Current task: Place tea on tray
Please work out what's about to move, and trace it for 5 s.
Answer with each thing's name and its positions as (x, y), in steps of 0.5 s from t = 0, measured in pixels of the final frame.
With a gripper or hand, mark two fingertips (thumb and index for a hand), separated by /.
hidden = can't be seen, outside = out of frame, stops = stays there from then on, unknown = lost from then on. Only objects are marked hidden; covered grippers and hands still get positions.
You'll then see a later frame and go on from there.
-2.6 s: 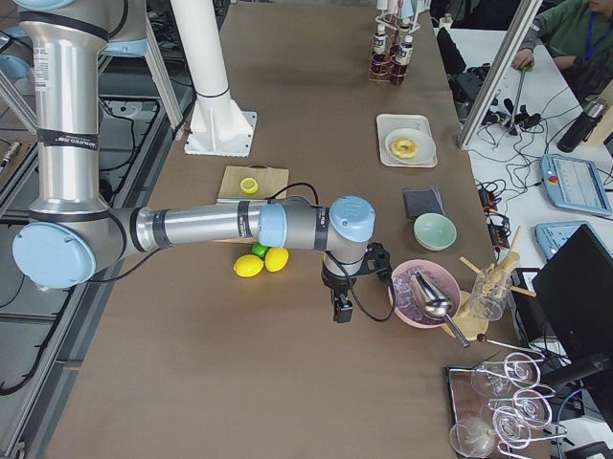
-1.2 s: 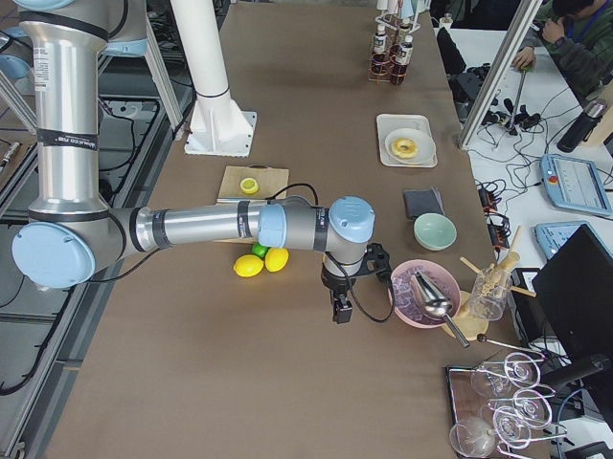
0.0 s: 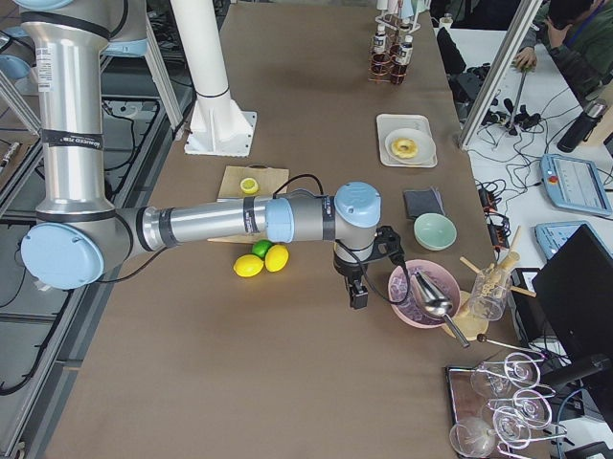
hand on the left: (535, 63)/(529, 69) (535, 64)/(529, 70) (535, 64)/(530, 71) (536, 65)/(531, 72) (541, 54)/(536, 62) (545, 44)/(541, 53) (549, 38)/(545, 46) stops
hand on the right: (565, 26)/(548, 22) (557, 28)/(543, 24) (549, 30)/(538, 26) (541, 32)/(533, 29) (541, 31)/(532, 28) (541, 30)/(532, 27) (541, 30)/(532, 27) outside outside outside outside
robot's left gripper: outside outside (369, 2)/(365, 9) (371, 19)/(369, 27) (378, 17)/(377, 26) (377, 29)/(376, 37) (379, 26)/(377, 35) (382, 24)/(380, 32) (383, 27)/(381, 34) (383, 30)/(382, 33) (385, 26)/(384, 29)
robot's right gripper: (346, 268)/(359, 299) (361, 240)/(379, 266) (364, 186)/(381, 207) (362, 160)/(376, 180) stops

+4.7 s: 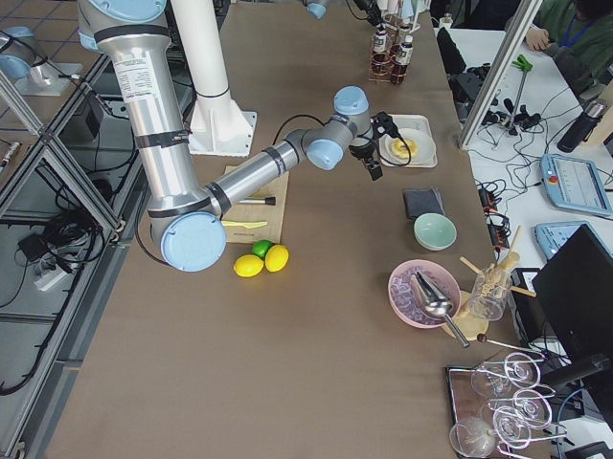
dark tea bottle with white cap: (378, 52) (380, 39) (381, 27) (378, 16) (369, 32) (363, 46) hidden hidden hidden hidden hidden
robot's left gripper: (383, 29)/(383, 32) (386, 21)/(385, 25) (387, 5)/(386, 8) outside (377, 6)/(374, 9) (364, 46)/(360, 49) (345, 75)/(341, 79) (334, 90)/(330, 94) (331, 94)/(327, 99) (331, 95)/(326, 100) (333, 89)/(324, 99)
robot's right gripper: (361, 159)/(375, 178) (361, 160)/(375, 178) (361, 160)/(375, 178) (361, 159)/(375, 177) (359, 149)/(375, 167) (358, 134)/(374, 151) (357, 128)/(373, 144) stops

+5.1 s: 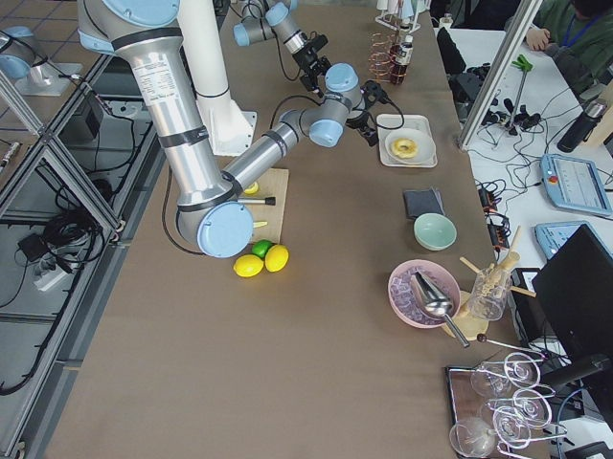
dark tea bottle with white cap: hidden (328, 118) (328, 118) (328, 118) (328, 118) (328, 118) (328, 118) (330, 116) (342, 108) (354, 101) (372, 98)
robot's left gripper: (336, 83)/(324, 95) (351, 61)/(341, 71) (358, 33)/(351, 40) (358, 22)/(350, 30) (358, 21)/(350, 29) (358, 21)/(350, 29) (358, 21)/(350, 29) (359, 21)/(350, 30) (359, 21)/(350, 30) (359, 21)/(350, 30) (356, 16)/(350, 24)
robot's right gripper: (356, 128)/(372, 143) (354, 113)/(369, 129) (344, 92)/(358, 108) (329, 87)/(343, 100) (323, 86)/(336, 98) (322, 86)/(334, 98) (323, 88)/(335, 99) (327, 91)/(336, 98) (332, 88)/(336, 92) (351, 75)/(355, 80) (380, 70)/(383, 74)

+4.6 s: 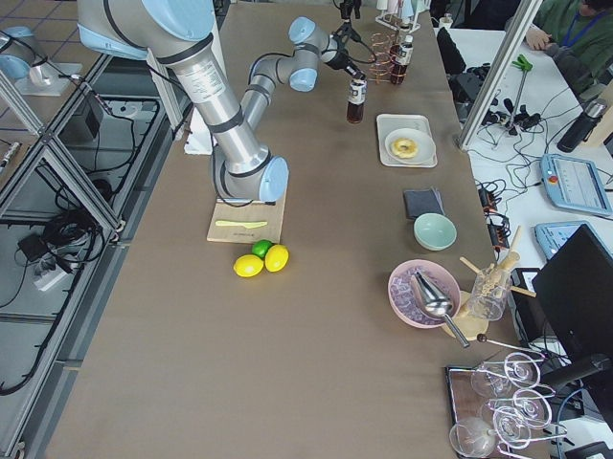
dark tea bottle with white cap: (356, 99) (375, 98) (392, 97) (396, 102) (400, 107) stops
hand on the left: (551, 37)/(546, 47) (551, 37)/(546, 47) (551, 37)/(546, 47) (551, 37)/(546, 47) (552, 37)/(546, 47) (556, 37)/(551, 47) (561, 42)/(556, 51) (563, 49)/(559, 57) stops
robot's left gripper: (358, 22)/(349, 30) (356, 14)/(350, 22) (354, 11)/(350, 19) (354, 11)/(350, 19) (355, 11)/(351, 19) (355, 10)/(351, 18) (353, 2)/(351, 9) outside outside outside outside
robot's right gripper: (357, 74)/(362, 78) (384, 70)/(387, 74) (400, 72)/(403, 76) (407, 81)/(410, 86) (408, 84)/(412, 88) (406, 73)/(414, 87) (404, 106)/(410, 123) (382, 172)/(385, 194) (348, 257)/(356, 286) (329, 302)/(335, 336) (324, 298)/(327, 333)

